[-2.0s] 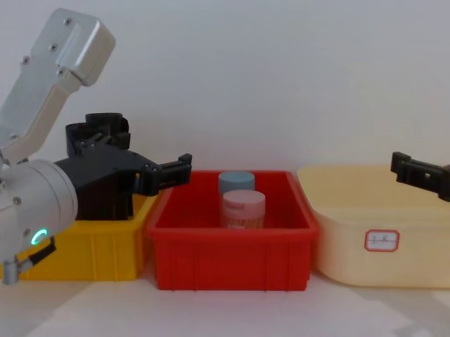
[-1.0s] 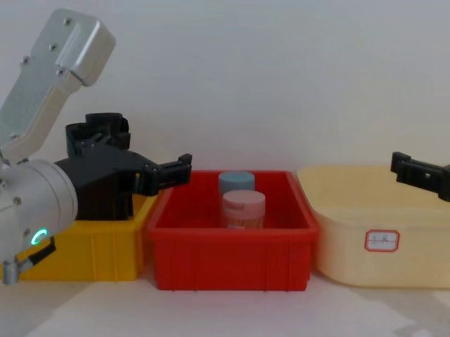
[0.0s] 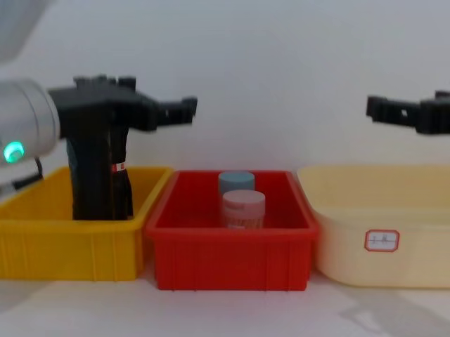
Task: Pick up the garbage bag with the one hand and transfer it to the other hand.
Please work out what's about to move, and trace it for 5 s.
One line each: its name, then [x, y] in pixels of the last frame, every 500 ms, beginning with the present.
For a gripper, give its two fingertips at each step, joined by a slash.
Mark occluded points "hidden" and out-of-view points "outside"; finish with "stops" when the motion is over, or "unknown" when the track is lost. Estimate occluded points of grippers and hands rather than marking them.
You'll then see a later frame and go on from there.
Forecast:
left gripper: [191, 113]/[194, 106] [136, 54]/[145, 51] [54, 90]/[68, 88] [38, 118]/[51, 114] [76, 138]/[40, 118] [103, 152]/[61, 136] [123, 167]/[80, 154] [130, 173]/[89, 161] [133, 175]/[93, 163] [132, 174]/[98, 164] [128, 172]/[105, 166]
right gripper: [374, 112]/[368, 106] [332, 65]/[327, 63] [268, 92]/[267, 91] [221, 132]/[223, 131] [198, 164]/[205, 159] [195, 183]/[205, 177] [199, 192]/[209, 187] [206, 196]/[215, 190] [207, 206]/[216, 199] [210, 213]/[217, 207] [214, 214]/[219, 209]

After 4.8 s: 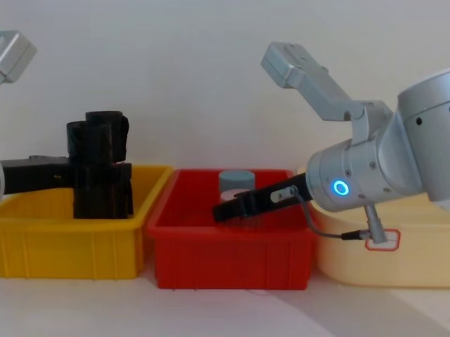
black garbage bag roll: [93, 192] [90, 192] [89, 192] [89, 192] [89, 186] [103, 119] [159, 78] [223, 47] [271, 40] [308, 48] [330, 61]
toothpick jar with pink lid: [240, 228] [240, 228] [240, 228] [240, 228] [240, 222] [244, 160] [309, 116] [388, 80] hidden hidden hidden
left gripper: [130, 173]/[103, 165] [125, 171]/[110, 166] [122, 171]/[113, 167] [122, 171]/[114, 167] [122, 164]/[114, 161] [135, 98]/[128, 97] [189, 53]/[181, 54] [252, 17]/[244, 19] [300, 9]/[291, 12] [338, 20]/[329, 22] [362, 35]/[352, 37]
right gripper: [214, 214]/[219, 209] [215, 214]/[219, 210] [215, 214]/[219, 210] [215, 214]/[219, 210] [215, 208]/[219, 204] [219, 144]/[223, 142] [283, 103]/[284, 101] [362, 69]/[360, 68] outside outside [449, 150]/[447, 147]

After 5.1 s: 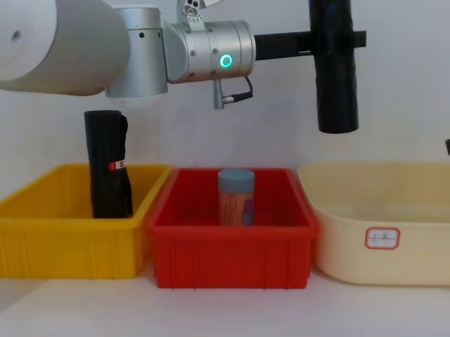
black garbage bag roll: [334, 63] [340, 67] stops
left gripper: [366, 39]/[356, 41] [372, 44]/[362, 46] [373, 45]/[363, 47] [374, 46]/[364, 48] [374, 46]/[364, 48] [374, 46]/[364, 48] [374, 46]/[364, 48] [374, 46]/[364, 48] [374, 46]/[364, 48] [374, 46]/[364, 48] [379, 46]/[360, 48]
right gripper: [449, 150]/[447, 147] [445, 154]/[437, 152] [414, 133]/[406, 131] [383, 111]/[375, 110] [355, 95]/[349, 95] [337, 98]/[330, 98] [324, 103]/[318, 102] [312, 108]/[307, 107] stops

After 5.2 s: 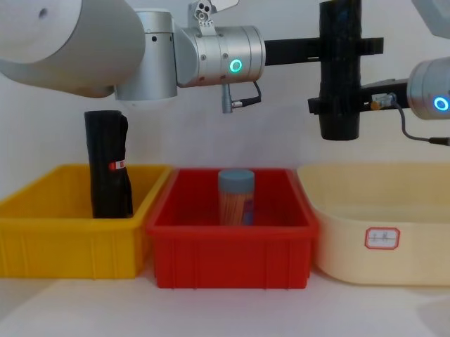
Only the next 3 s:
black garbage bag roll: [340, 69] [358, 72] [420, 93] [412, 155] [405, 205] [403, 211] [400, 216]
right gripper: [313, 106]/[309, 105] [332, 108]/[327, 107] [395, 127]/[389, 126] [415, 137]/[407, 135] [431, 145]/[421, 143] stops

